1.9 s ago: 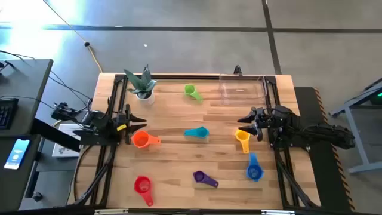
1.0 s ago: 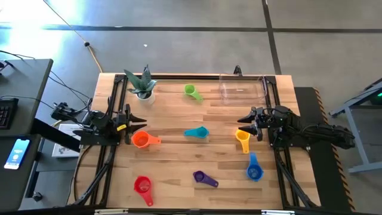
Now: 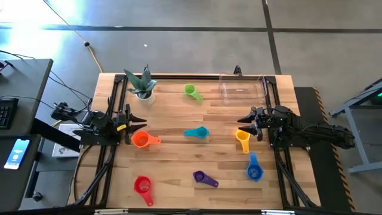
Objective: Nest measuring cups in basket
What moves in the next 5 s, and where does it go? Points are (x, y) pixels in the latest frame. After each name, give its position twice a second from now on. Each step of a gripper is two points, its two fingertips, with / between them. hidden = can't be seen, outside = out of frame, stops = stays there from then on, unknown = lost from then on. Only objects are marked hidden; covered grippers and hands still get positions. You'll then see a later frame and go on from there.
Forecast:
robot's left gripper: (147, 122)/(147, 125) (147, 122)/(147, 125) (147, 122)/(147, 125) (147, 122)/(147, 125) (147, 120)/(147, 123) (146, 118)/(146, 120) (143, 112)/(142, 113) (144, 116)/(144, 117) (146, 146)/(146, 148) (139, 167)/(139, 169) (131, 177)/(133, 179)
robot's right gripper: (238, 128)/(237, 122) (238, 128)/(237, 122) (238, 128)/(237, 122) (238, 128)/(237, 122) (238, 128)/(237, 121) (237, 122)/(238, 116) (237, 118)/(238, 114) stops

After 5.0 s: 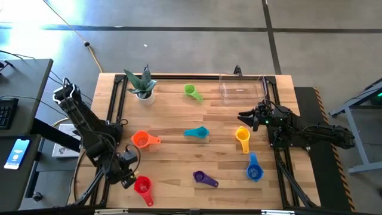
red measuring cup: (143, 190) (143, 190) (143, 190) (143, 190) (143, 190) (146, 187) (152, 176) (155, 161) (152, 146) (146, 139) (147, 138)
robot's left gripper: (131, 177)/(133, 179) (130, 180)/(132, 181) (133, 183)/(135, 184) (134, 182)/(136, 183) (135, 182)/(136, 183) (137, 181)/(137, 181) (142, 173)/(142, 173) (146, 157)/(146, 157) (142, 144)/(142, 144) (131, 137)/(131, 137) (133, 137)/(133, 137)

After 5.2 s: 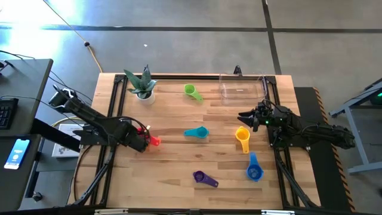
robot's left gripper: (133, 138)/(133, 138) (136, 140)/(136, 140) (135, 140)/(137, 139) (139, 141)/(142, 140) (150, 138)/(152, 138) (150, 138)/(152, 139) (132, 132)/(135, 132) (127, 127)/(129, 129) (133, 122)/(135, 124) (137, 124)/(139, 125) (136, 128)/(138, 129)
robot's right gripper: (237, 118)/(238, 114) (237, 118)/(238, 114) (237, 118)/(238, 114) (237, 117)/(238, 114) (242, 110)/(241, 107) (243, 110)/(243, 107) (237, 121)/(240, 120) (226, 125)/(229, 125) (224, 122)/(227, 122) stops

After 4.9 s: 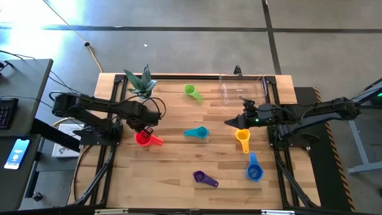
red measuring cup: (148, 139) (148, 140) (153, 143) (160, 148) (165, 151) stops
orange measuring cup: (147, 140) (148, 140) (153, 143) (160, 149) (165, 152) stops
robot's left gripper: (136, 127)/(138, 129) (135, 130)/(137, 132) (139, 135)/(141, 137) (149, 143)/(151, 145) (150, 143)/(152, 145) (149, 139)/(151, 140) (152, 135)/(153, 136) (153, 133)/(154, 134) (153, 133)/(154, 134) (153, 133)/(154, 134) (156, 131)/(157, 132)
robot's right gripper: (224, 122)/(227, 121) (224, 122)/(227, 121) (224, 122)/(227, 121) (224, 122)/(227, 121) (224, 122)/(227, 122) (224, 126)/(224, 125) (223, 148)/(223, 148) (228, 163)/(233, 160) (245, 177)/(251, 171) (247, 173)/(245, 163) (248, 173)/(244, 164)

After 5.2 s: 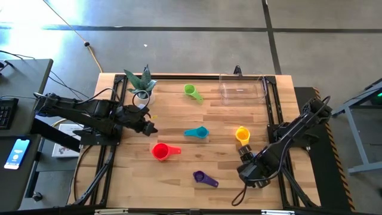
blue measuring cup: (254, 168) (254, 168) (254, 168) (254, 169) (246, 168) (228, 163) (208, 148) (201, 142) (197, 138) stops
robot's left gripper: (156, 131)/(157, 132) (156, 131)/(157, 131) (156, 131)/(157, 131) (155, 131)/(157, 131) (155, 132)/(157, 133) (145, 137)/(147, 138) (144, 145)/(146, 146) (145, 146)/(147, 148) (148, 143)/(150, 145) (154, 144)/(155, 145) (159, 146)/(160, 148)
robot's right gripper: (249, 173)/(244, 164) (250, 173)/(244, 166) (251, 172)/(246, 165) (249, 169)/(248, 168) (242, 167)/(242, 167) (226, 159)/(226, 159) (209, 142)/(209, 142) (200, 133)/(200, 133) stops

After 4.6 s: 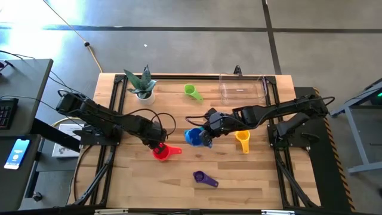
red measuring cup: (166, 152) (171, 155) (174, 157) stops
orange measuring cup: (166, 152) (171, 156) (174, 157) stops
blue measuring cup: (198, 138) (198, 138) (198, 138) (192, 139) (185, 143) (185, 148) (184, 147) (180, 143) (179, 149) (178, 154) (176, 155)
robot's left gripper: (154, 144)/(156, 146) (160, 147)/(161, 149) (162, 148)/(163, 150) (157, 143)/(158, 145) (150, 134)/(151, 136) stops
robot's right gripper: (200, 133)/(200, 133) (200, 133)/(200, 133) (201, 132)/(201, 132) (196, 132)/(196, 132) (186, 139)/(186, 139) (187, 143)/(187, 143) (185, 141)/(185, 141) (180, 139)/(180, 139) (177, 146)/(177, 146) (177, 149)/(177, 149) (176, 150)/(176, 150)

